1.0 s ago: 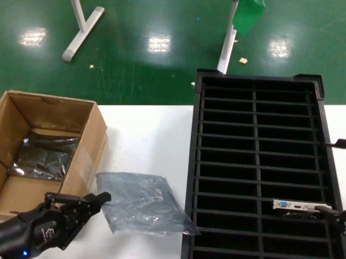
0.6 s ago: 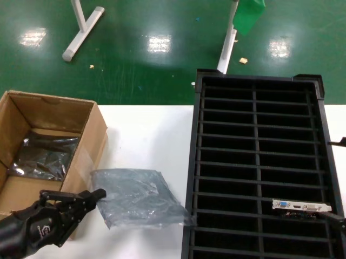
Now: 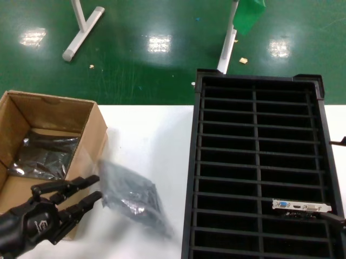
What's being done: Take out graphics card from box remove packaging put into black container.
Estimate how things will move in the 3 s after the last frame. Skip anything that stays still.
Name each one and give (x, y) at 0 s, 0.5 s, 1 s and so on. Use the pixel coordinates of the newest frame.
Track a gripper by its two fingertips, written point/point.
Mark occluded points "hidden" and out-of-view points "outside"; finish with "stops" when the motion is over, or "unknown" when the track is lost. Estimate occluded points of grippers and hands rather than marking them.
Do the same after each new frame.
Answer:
gray anti-static bag: (134, 196) (119, 201) (123, 211) (129, 213) stops
robot's left gripper: (92, 184)/(94, 192) (77, 154)/(91, 180) (66, 144)/(92, 185) (56, 139)/(97, 184) (52, 139)/(100, 175) (48, 139)/(101, 164) (44, 140)/(101, 152)
robot's right gripper: (326, 212)/(334, 142) (326, 212)/(334, 142) (320, 198)/(339, 131) (314, 173)/outside (314, 155)/outside (314, 146)/outside (311, 146)/outside

